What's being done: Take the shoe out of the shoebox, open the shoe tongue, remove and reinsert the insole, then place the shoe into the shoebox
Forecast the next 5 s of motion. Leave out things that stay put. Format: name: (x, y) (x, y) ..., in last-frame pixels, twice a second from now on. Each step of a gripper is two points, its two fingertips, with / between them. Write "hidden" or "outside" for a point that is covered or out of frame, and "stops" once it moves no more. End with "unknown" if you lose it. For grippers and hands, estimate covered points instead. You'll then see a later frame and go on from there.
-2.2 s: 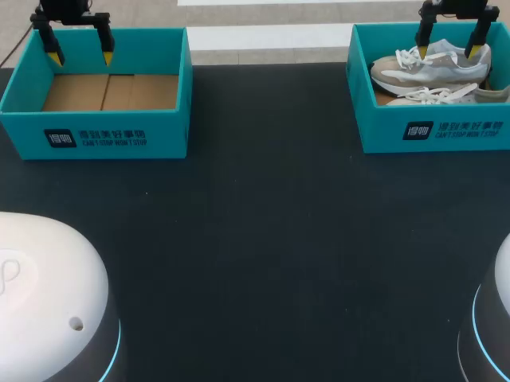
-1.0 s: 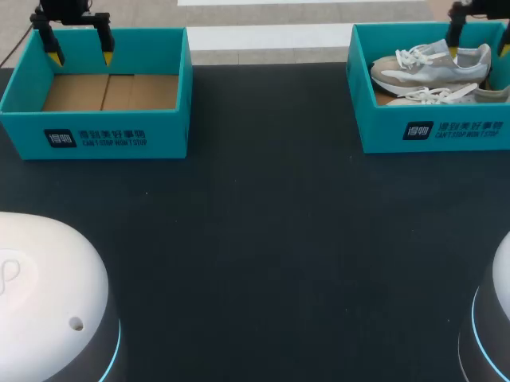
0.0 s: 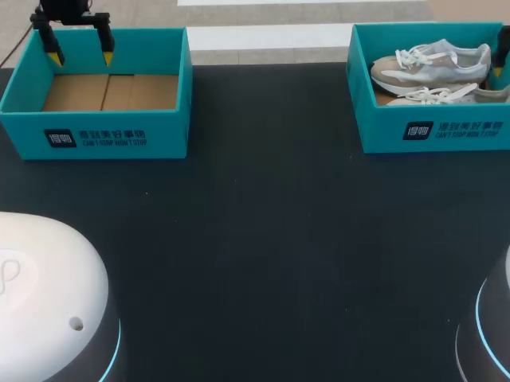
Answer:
white and beige sneaker: (450, 107) (450, 107) (450, 107) (450, 107) (449, 103) (456, 77) (457, 40) (453, 28) (395, 58) (327, 104) (285, 142)
robot's right gripper: (497, 78)/outside (491, 88)/outside (498, 94)/outside (500, 103)/outside (503, 110)/outside outside outside outside (458, 66)/(462, 65) (399, 113)/(404, 113) (356, 159)/(360, 159)

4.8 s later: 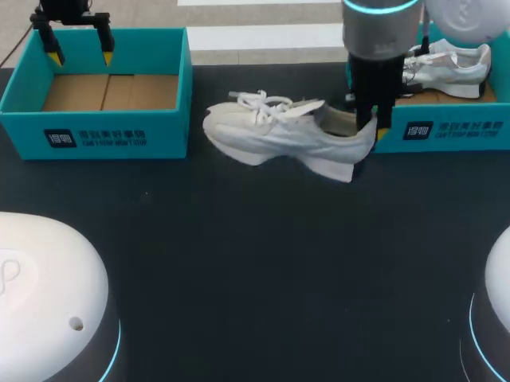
white and beige sneaker: (290, 136) (277, 151) (269, 191) (259, 228) (256, 238) (254, 247) stops
black and blue insole: hidden (277, 155) (269, 194) (260, 230) (257, 239) (255, 247) stops
robot's right gripper: (368, 143)/(373, 142) (356, 161)/(361, 161) (351, 191)/(355, 190) (336, 223)/(340, 222) (327, 238)/(331, 236) (318, 241)/(332, 237) (295, 226)/(335, 203) (299, 223)/(327, 187) (314, 231)/(325, 190) (348, 247)/(350, 205) (358, 251)/(356, 208)

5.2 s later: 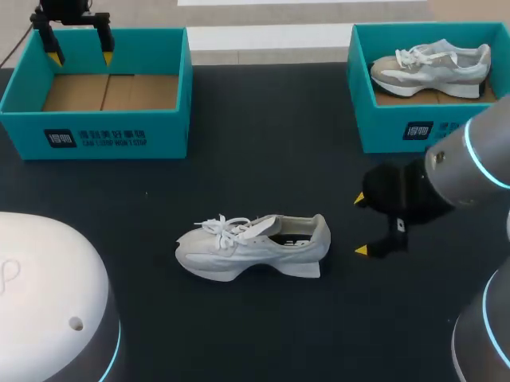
robot's left gripper: (65, 66)/(107, 66) (65, 66)/(107, 66) (65, 66)/(107, 66) (65, 66)/(107, 66) (65, 66)/(107, 66) (65, 66)/(107, 66) (65, 66)/(107, 66) (92, 73)/(135, 72) (111, 127)/(158, 125) (116, 136)/(164, 135) (160, 179)/(211, 181)
robot's right gripper: (360, 253)/(359, 211) (364, 268)/(364, 226) (362, 263)/(360, 222) (360, 260)/(360, 220) (330, 258)/(332, 219) (305, 267)/(306, 230) (294, 270)/(296, 238) stops

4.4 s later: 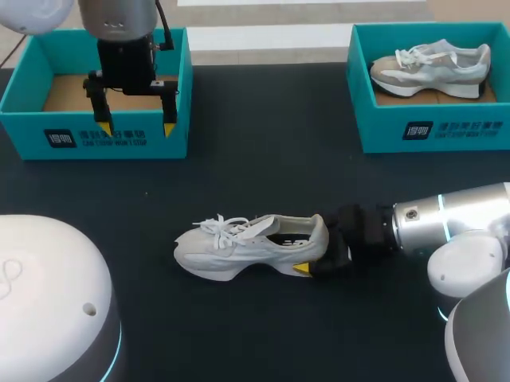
robot's left gripper: (115, 135)/(164, 135) (150, 170)/(201, 171) (193, 205)/(242, 211) (227, 216)/(273, 224) (252, 223)/(289, 230) (257, 227)/(273, 230) (259, 231)/(261, 231) (233, 233)/(235, 233) (198, 235)/(199, 234) (184, 251)/(185, 250) (176, 261)/(189, 256)

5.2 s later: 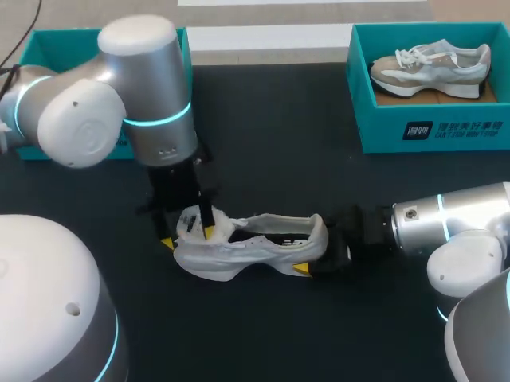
robot's left gripper: (175, 248)/(203, 240) (188, 192)/(235, 193) (240, 186)/(270, 201) (273, 207)/(273, 208) (273, 213)/(273, 214) (273, 238)/(272, 238) (275, 250)/(275, 251) (275, 249)/(275, 249) (275, 247)/(273, 251) (278, 243)/(272, 258) (275, 253)/(273, 258)

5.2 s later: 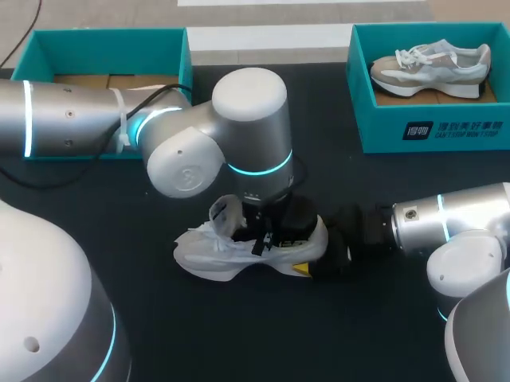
black and blue insole: (253, 248) (253, 244) (253, 239) (257, 234) (265, 233) (269, 234) (269, 234) (271, 232) (274, 227) (278, 218) (285, 190)
robot's left gripper: (274, 255)/(274, 256) (267, 249)/(267, 250) (257, 234)/(256, 236) (261, 225)/(261, 226) (280, 228)/(280, 229) (285, 225)/(277, 246) (291, 227)/(286, 247) (289, 225)/(285, 245) (292, 236)/(291, 238) (296, 216)/(296, 219) (299, 187)/(298, 190)

